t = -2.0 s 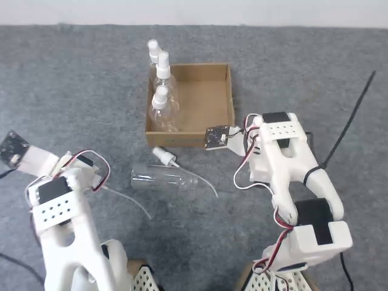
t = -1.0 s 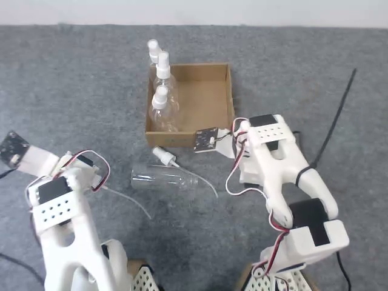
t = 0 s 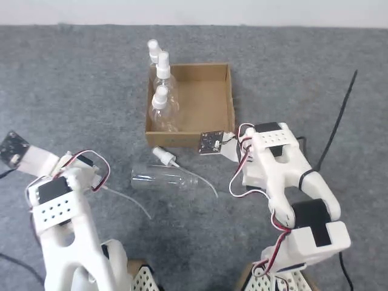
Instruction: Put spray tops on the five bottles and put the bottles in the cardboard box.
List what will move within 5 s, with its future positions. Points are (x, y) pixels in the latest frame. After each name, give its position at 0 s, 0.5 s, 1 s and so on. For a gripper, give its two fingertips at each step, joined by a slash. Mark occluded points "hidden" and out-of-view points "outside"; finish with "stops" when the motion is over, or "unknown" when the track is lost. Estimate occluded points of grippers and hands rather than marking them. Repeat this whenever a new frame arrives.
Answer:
clear plastic bottle: hidden hidden hidden (210, 176) (208, 180) (208, 188) (207, 193) stops
white spray top with tube: (99, 186) (99, 186) (99, 186) (99, 186) (99, 186) (99, 186) (99, 185) (97, 180) (91, 167) (83, 154) (84, 147)
left gripper: (79, 184)/(85, 173) (79, 184)/(85, 173) (79, 184)/(85, 173) (79, 184)/(85, 173) (79, 184)/(85, 173) (79, 184)/(85, 173) (79, 184)/(85, 173) (76, 178)/(83, 168) (69, 164)/(76, 153) (60, 149)/(67, 138) (59, 140)/(67, 129)
right gripper: (252, 185)/(255, 163) (235, 183)/(243, 163) (218, 182)/(230, 162) (198, 180)/(215, 161) (186, 175)/(205, 158) (184, 180)/(204, 162) (184, 184)/(203, 164) (182, 182)/(201, 163) (182, 182)/(200, 163) stops

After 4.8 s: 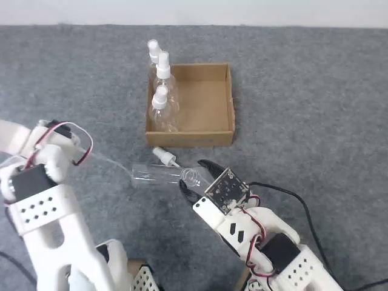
white spray top with tube: (81, 150) (89, 142) (104, 139) (127, 131) (134, 123) (130, 130) (132, 138) (134, 143) (139, 148) (152, 157) (163, 164)
left gripper: (57, 144)/(64, 133) (63, 134)/(71, 122) (74, 125)/(82, 113) (98, 115)/(107, 103) (106, 105)/(116, 94) (97, 109)/(107, 98) (97, 117)/(108, 107) (99, 122)/(110, 114) (104, 127)/(116, 120) (123, 134)/(136, 130) (141, 140)/(154, 139)

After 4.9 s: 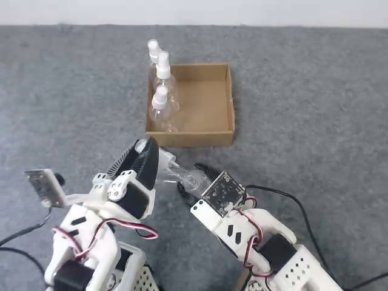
clear plastic bottle: (205, 196) (205, 197) (204, 197) (204, 198) (205, 199) (206, 201) (203, 205) (201, 214) (205, 215) (211, 219) (211, 221)
white spray top with tube: (162, 164) (169, 167) (176, 171) (182, 174) (187, 177) (191, 179) (190, 180) stops
left gripper: (139, 139)/(152, 138) (149, 144)/(163, 143) (160, 148)/(173, 149) (169, 152)/(183, 154) (177, 155)/(190, 158) (183, 157)/(196, 161) (184, 158)/(197, 161) (182, 155)/(196, 159) (179, 156)/(192, 159) stops
right gripper: (178, 182)/(195, 164) (178, 183)/(194, 165) (178, 184)/(193, 166) (178, 184)/(193, 166) (181, 185)/(195, 165) (184, 186)/(197, 166) (187, 188)/(199, 168) (189, 189)/(201, 170) (189, 188)/(205, 171) (192, 192)/(209, 174) (190, 191)/(209, 174)

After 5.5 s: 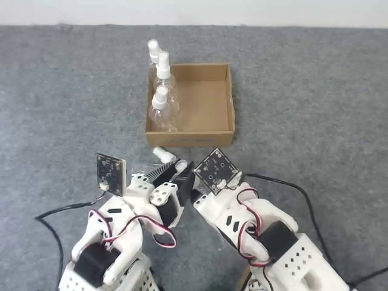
clear plastic bottle: (211, 221) (215, 228) (220, 238) (220, 238) (222, 239) (224, 244) (226, 246) (221, 243) (218, 241) hidden hidden
white spray top with tube: (188, 181) (187, 180) (186, 179) (185, 179) (185, 179) (185, 180) (185, 180) (181, 177) (178, 176) stops
left gripper: (180, 158)/(193, 161) (180, 158)/(193, 161) (178, 156)/(192, 159) (177, 156)/(191, 159) (176, 156)/(190, 159) (177, 156)/(190, 159) (176, 156)/(190, 159) (170, 153)/(183, 154) (166, 150)/(179, 152) stops
right gripper: (190, 191)/(209, 174) (190, 195)/(226, 162) (192, 199)/(228, 164) (195, 201)/(231, 167) (200, 206)/(235, 172) (204, 202)/(241, 173) (212, 212)/(250, 185) (208, 224)/(246, 192) (205, 231)/(242, 197) (202, 234)/(236, 199) (198, 231)/(230, 196)

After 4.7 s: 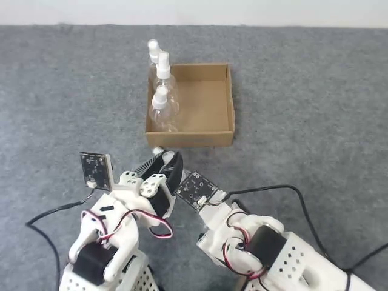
clear plastic bottle: hidden hidden hidden (196, 212) (185, 205) (185, 205) (185, 203) (184, 202) (181, 202) (175, 200) (175, 200)
white spray top with tube: (178, 176) (177, 172) (176, 169) (170, 165) (160, 162) (160, 163) (160, 163) (161, 164) stops
left gripper: (166, 150)/(179, 152) (165, 147)/(179, 148) (164, 143)/(179, 144) (158, 138)/(172, 139) (146, 134)/(160, 134) (146, 136)/(160, 136) (146, 137)/(160, 137) (147, 139)/(161, 138) (147, 139)/(161, 139) (148, 139)/(161, 140) (148, 142)/(162, 142)
right gripper: (201, 235)/(234, 199) (196, 228)/(227, 194) (191, 221)/(220, 188) (183, 213)/(209, 183) (175, 204)/(199, 176) (177, 208)/(207, 162) (171, 214)/(204, 162) (172, 216)/(204, 165) (171, 214)/(195, 169) (168, 211)/(180, 175) (168, 211)/(178, 177)

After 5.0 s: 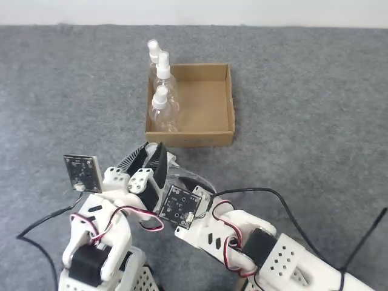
clear plastic bottle: (175, 200) (172, 201) (173, 201) (175, 201) (178, 201) (180, 201) (180, 201) (180, 201) (179, 201) (183, 187) (190, 164)
white spray top with tube: (159, 167) (160, 169) (165, 175) (171, 178) (176, 176) (178, 174) (179, 175) (178, 176) (177, 176) (183, 164) (193, 143)
white spray top with tube: (175, 164) (175, 164) (175, 164) (175, 164) (175, 164) (176, 163) (176, 163) (176, 163) (176, 163) (177, 161) (179, 157)
left gripper: (148, 142)/(162, 142) (149, 145)/(163, 145) (158, 155)/(172, 157) (166, 162)/(182, 167) (164, 161)/(192, 174) (141, 153)/(180, 158) (140, 149)/(180, 154) (135, 151)/(176, 156) (105, 144)/(143, 134) (91, 139)/(124, 122) (89, 138)/(118, 118)
right gripper: (168, 211)/(178, 177) (167, 210)/(175, 183) (168, 208)/(179, 182) (170, 205)/(184, 180) (172, 200)/(190, 179) (173, 197)/(192, 178) (173, 196)/(192, 178) (173, 196)/(192, 178) (173, 196)/(192, 178) (176, 183)/(197, 164) (181, 162)/(204, 140)

